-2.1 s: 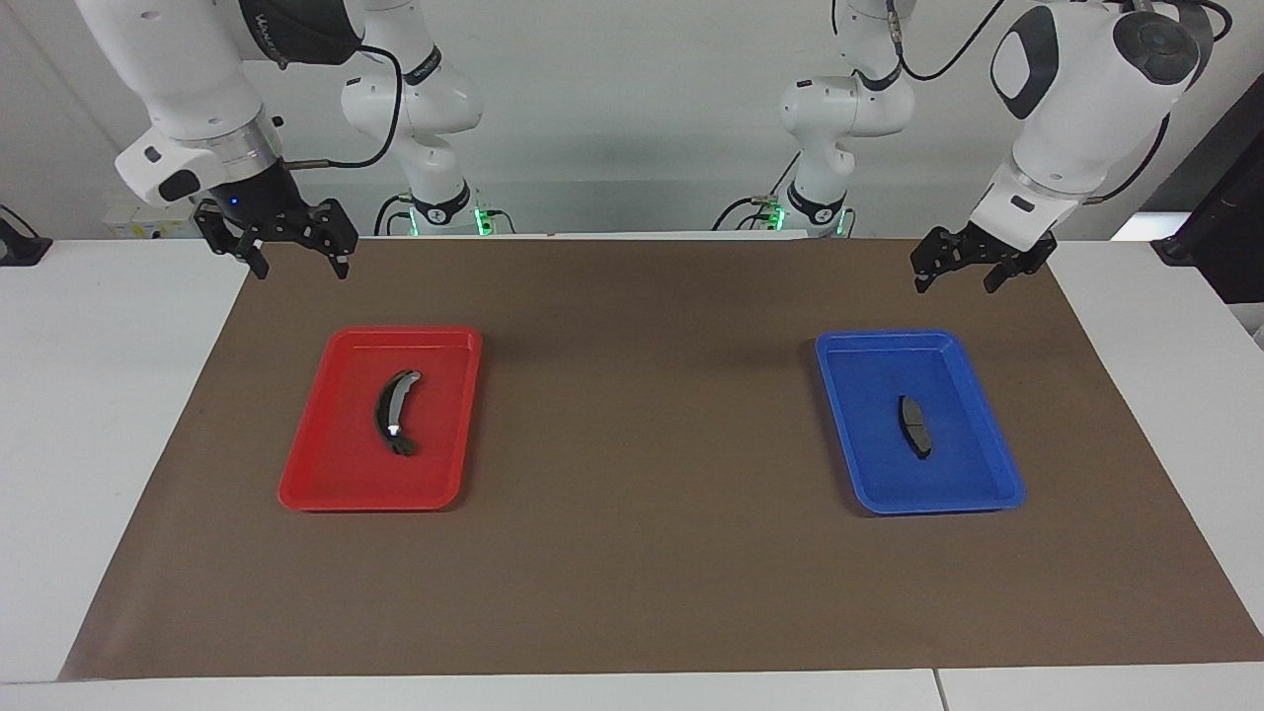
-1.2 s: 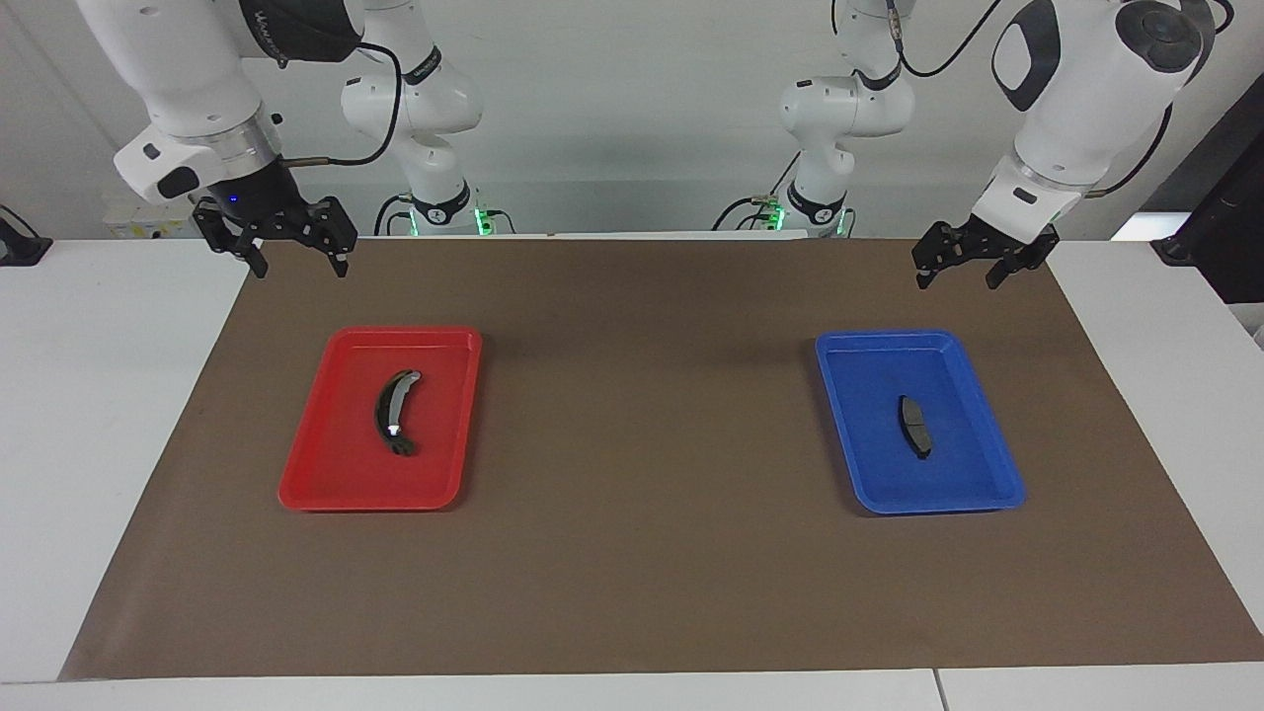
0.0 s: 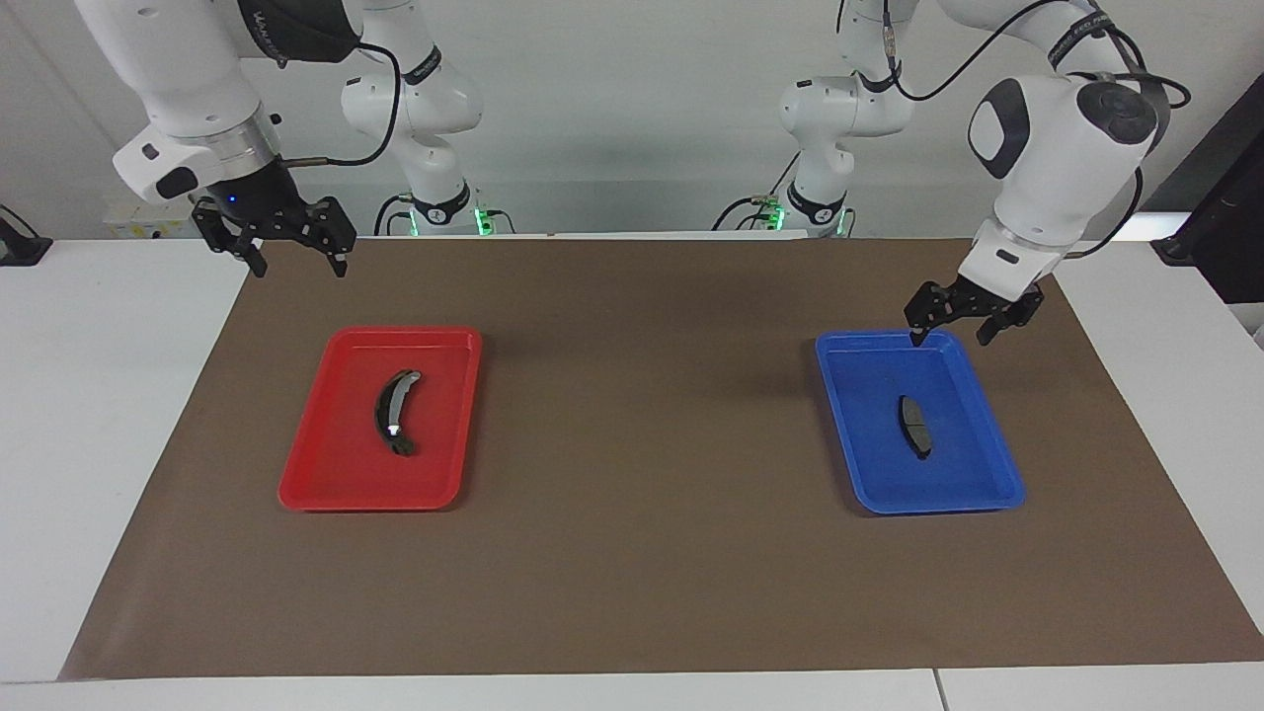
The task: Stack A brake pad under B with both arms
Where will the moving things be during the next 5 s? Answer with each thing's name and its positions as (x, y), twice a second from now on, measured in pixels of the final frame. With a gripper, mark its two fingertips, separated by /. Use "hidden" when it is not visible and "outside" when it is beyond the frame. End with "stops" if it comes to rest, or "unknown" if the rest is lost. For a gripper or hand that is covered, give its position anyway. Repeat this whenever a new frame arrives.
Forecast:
small dark brake pad: (914, 425) (914, 425) (914, 425) (914, 425) (914, 425) (869, 416) (795, 403) (699, 404) (671, 411) stops
long curved brake pad: (397, 411) (397, 411) (397, 411) (397, 411) (397, 411) (396, 409) (393, 407) (390, 408) (412, 406) (482, 395) (581, 389)
robot's left gripper: (922, 341)/(984, 339) (913, 422)/(969, 419) (913, 436)/(965, 432) (903, 435)/(953, 432) (904, 435)/(944, 432) (908, 421)/(929, 420) (808, 410)/(831, 409) (670, 409)/(691, 407) (656, 421)/(684, 418) (708, 407)/(762, 402) (864, 366)/(926, 368)
robot's right gripper: (263, 271)/(337, 272) (267, 278)/(341, 278) (323, 371)/(384, 370) (350, 400)/(405, 401) (358, 410)/(411, 411) (376, 416)/(405, 416) (374, 414)/(399, 411) (361, 414)/(388, 411) (393, 410)/(420, 408) (455, 400)/(481, 398) (553, 385)/(579, 383)

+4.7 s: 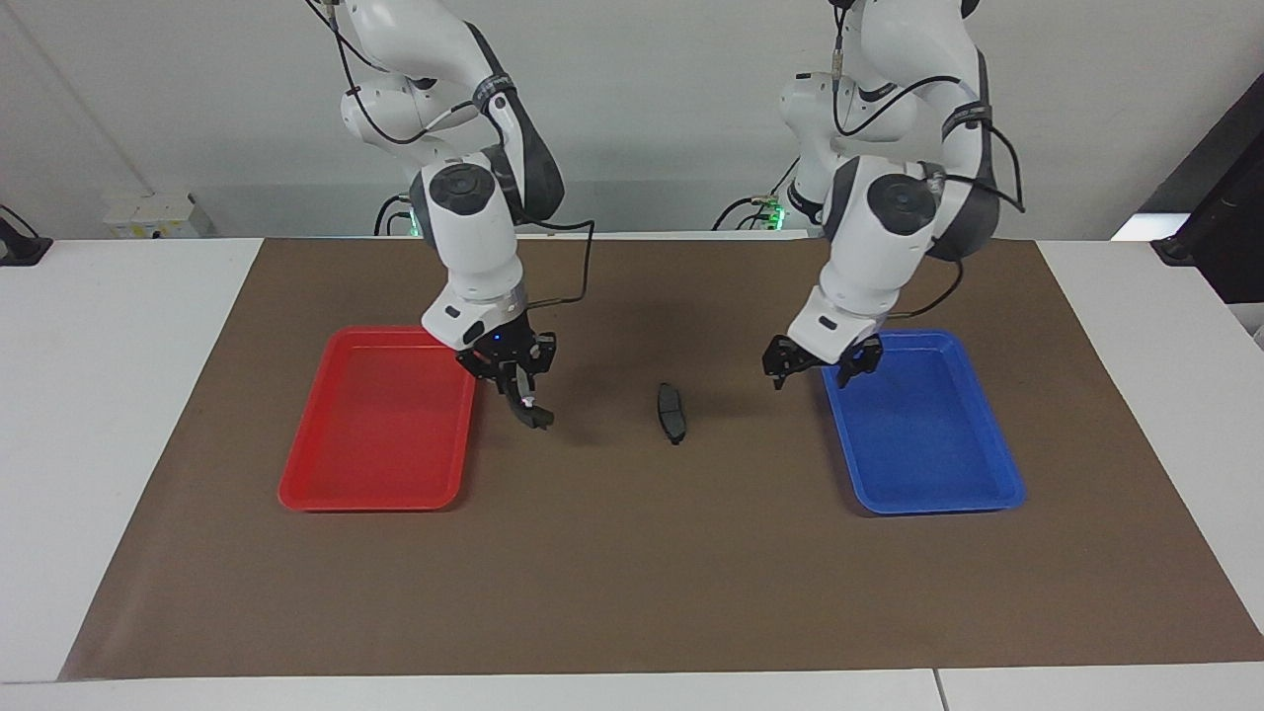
long curved brake pad: (525, 387) (630, 391) (669, 407) stops
robot's left gripper: (783, 385)/(842, 383) (909, 346)/(974, 350) (964, 298)/(1030, 304) stops
robot's right gripper: (503, 391)/(529, 389) (606, 389)/(632, 389) (650, 413)/(675, 413) (652, 416)/(676, 415) (649, 417)/(673, 416) (642, 416)/(678, 415) (631, 410)/(684, 409) (519, 393)/(583, 402) (356, 358)/(426, 371) (267, 287)/(340, 298) (258, 266)/(334, 273)

